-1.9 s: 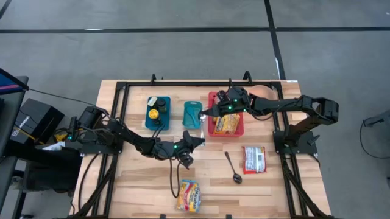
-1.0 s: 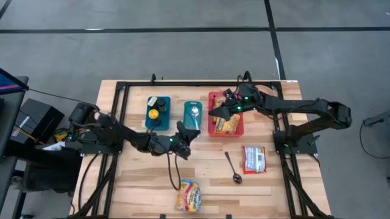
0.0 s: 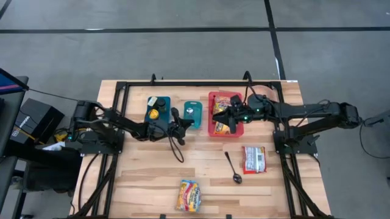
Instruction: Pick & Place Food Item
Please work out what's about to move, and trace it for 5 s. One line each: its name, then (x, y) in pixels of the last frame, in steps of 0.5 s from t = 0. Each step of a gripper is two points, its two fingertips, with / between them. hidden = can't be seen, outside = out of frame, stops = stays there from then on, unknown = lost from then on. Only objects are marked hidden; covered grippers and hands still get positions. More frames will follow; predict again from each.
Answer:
robot's left gripper: (194, 120)/(194, 121) (198, 118)/(198, 118) (197, 116)/(197, 117) (197, 118)/(197, 118) (198, 119)/(198, 120) (198, 118)/(198, 121) (199, 121)/(200, 124) (200, 125)/(201, 128) (195, 137)/(195, 141) (191, 144)/(191, 148) (191, 144)/(191, 148)
robot's right gripper: (213, 118)/(213, 116) (213, 120)/(213, 118) (213, 123)/(213, 121) (213, 123)/(213, 120) (213, 123)/(213, 120) (213, 123)/(213, 120) (213, 123)/(213, 120) (214, 124)/(214, 122) (220, 137)/(220, 134) (233, 167)/(232, 163) (238, 177)/(238, 174)

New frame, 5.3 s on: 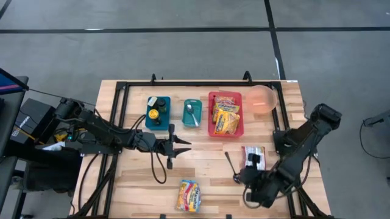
robot's right gripper: (238, 178)/(239, 174) (241, 183)/(241, 180) (244, 185)/(244, 181) (243, 185)/(243, 182) (244, 184)/(244, 181) (239, 184)/(239, 181) (234, 184)/(234, 181) (236, 180)/(237, 177) (235, 179)/(235, 176) stops

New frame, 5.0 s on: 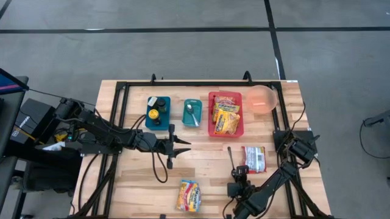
dark metal spoon: (233, 164) (233, 163) (230, 158) (226, 152) (221, 142) (209, 134) (193, 115) (185, 96) (181, 98) (177, 99) (187, 106)
robot's left gripper: (191, 144)/(191, 149) (191, 144)/(191, 149) (191, 144)/(191, 148) (189, 138)/(189, 142) (186, 138)/(186, 142) (185, 135)/(186, 139) (183, 132)/(184, 136) (180, 128)/(181, 131) (176, 126)/(177, 130) stops
robot's right gripper: (235, 177)/(235, 176) (235, 175)/(235, 175) (234, 170)/(234, 170) (230, 165)/(230, 165) (224, 155)/(224, 155) (214, 145)/(214, 145) (200, 123)/(200, 123) (186, 95)/(186, 95) (178, 96)/(178, 96) (182, 101)/(182, 101) (199, 113)/(199, 113)

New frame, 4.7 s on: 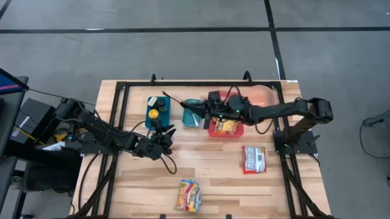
dark metal spoon: (175, 100) (192, 109) (196, 114) (194, 111) (192, 108) stops
robot's left gripper: (174, 125)/(175, 128) (174, 126)/(175, 129) (172, 114)/(174, 117) (173, 109)/(175, 112) (175, 108)/(176, 110) (177, 105)/(178, 108) (176, 100)/(177, 103) stops
robot's right gripper: (187, 105)/(187, 105) (206, 116)/(206, 116) (208, 117)/(208, 117) (204, 114)/(204, 114) (203, 110)/(203, 110) (202, 111)/(202, 111) stops

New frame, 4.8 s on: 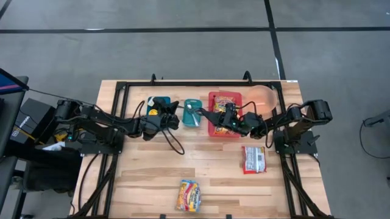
dark metal spoon: (191, 109) (191, 108) (189, 105) (184, 102) (183, 102) (184, 102) (185, 102) stops
robot's left gripper: (178, 102)/(178, 102) (178, 101)/(178, 101) (177, 100)/(177, 100) (179, 104)/(179, 104) (185, 120)/(185, 120) (186, 128)/(186, 128) (184, 122)/(184, 122) stops
robot's right gripper: (203, 111)/(202, 112) (201, 117)/(201, 117) (202, 137)/(200, 136) (215, 158)/(212, 154) (217, 134)/(218, 129) (209, 127)/(210, 123) (210, 127)/(211, 123) (214, 118)/(214, 117) (224, 118)/(224, 118) (231, 123)/(231, 123) (230, 125)/(230, 125)

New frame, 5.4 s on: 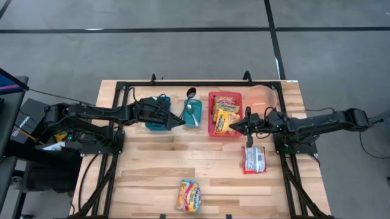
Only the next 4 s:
robot's right gripper: (229, 126)/(229, 126) (226, 128)/(226, 128) (224, 132)/(224, 132) (227, 127)/(227, 127) (249, 114)/(249, 114) (258, 113)/(258, 113) stops

